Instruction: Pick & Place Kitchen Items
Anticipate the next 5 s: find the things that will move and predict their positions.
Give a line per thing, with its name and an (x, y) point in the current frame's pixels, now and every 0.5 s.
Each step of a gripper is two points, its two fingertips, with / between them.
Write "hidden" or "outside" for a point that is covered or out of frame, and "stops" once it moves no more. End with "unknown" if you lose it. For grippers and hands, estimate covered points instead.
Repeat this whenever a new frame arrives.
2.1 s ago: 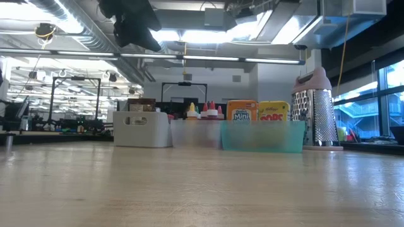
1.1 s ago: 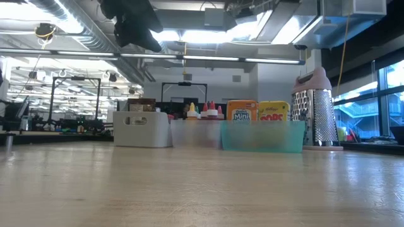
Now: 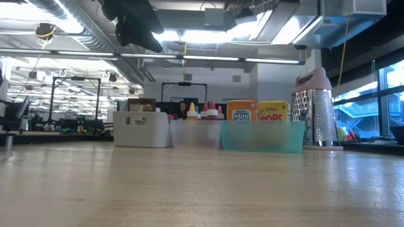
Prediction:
yellow squeeze bottle: hidden hidden (245, 7) (205, 16) (199, 62) (195, 88) (193, 102) (192, 111) (193, 120) (193, 122) (194, 124)
robot's left gripper: (161, 51)/(161, 35) (139, 38)/(129, 11) outside outside (100, 12)/outside (105, 17)/outside (104, 20)/outside (104, 20)/(101, 1) (103, 20)/outside stops
robot's right gripper: outside outside outside (204, 18)/(201, 25) (198, 68)/(194, 70) (194, 96)/(191, 96) (193, 107)/(190, 108) (193, 119)/(190, 119) (193, 124)/(190, 125) (194, 124)/(191, 125) (187, 115)/(186, 116)

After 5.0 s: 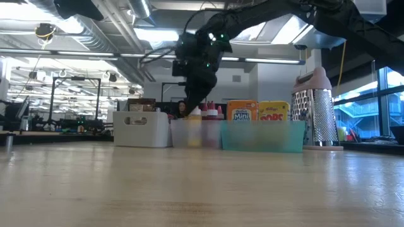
robot's left gripper: (102, 20)/outside (96, 19)/outside (41, 21)/outside (25, 18)/outside (9, 10)/outside outside outside outside outside outside outside
robot's right gripper: (187, 115)/(186, 116) (187, 63)/(185, 69) outside outside outside outside outside outside outside outside outside

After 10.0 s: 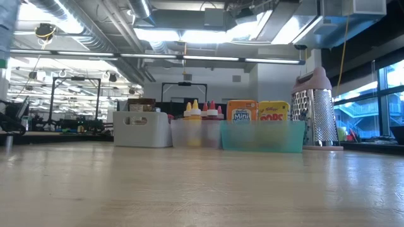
green Apple Jacks cereal box: (3, 30) (45, 1) hidden hidden hidden hidden hidden hidden hidden hidden hidden

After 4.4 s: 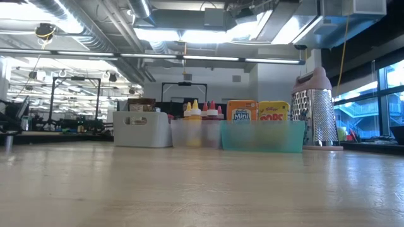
green Apple Jacks cereal box: hidden hidden hidden (298, 52) (277, 81) (275, 103) (274, 114) (274, 121) stops
robot's right gripper: outside outside outside (291, 41)/(294, 46) (271, 73)/(274, 78) (265, 99)/(269, 101) (266, 104)/(270, 105) (263, 107)/(269, 110) (256, 97)/(262, 102) (256, 65)/(261, 72) (281, 13)/(283, 22)

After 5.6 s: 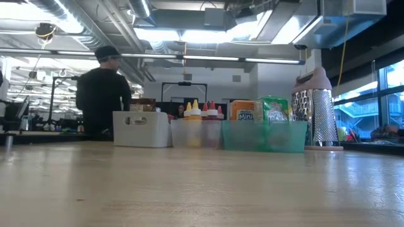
robot's left gripper: outside outside outside outside (86, 14)/(86, 14) (88, 28)/(88, 27) (93, 45)/(93, 45) (95, 61)/(94, 61) (94, 68)/(94, 67) stops
robot's right gripper: outside outside outside outside outside (324, 1)/(324, 1) (321, 17)/(321, 17) (316, 27)/(315, 27) (313, 46)/(313, 46) (314, 70)/(314, 70) (314, 70)/(314, 70)

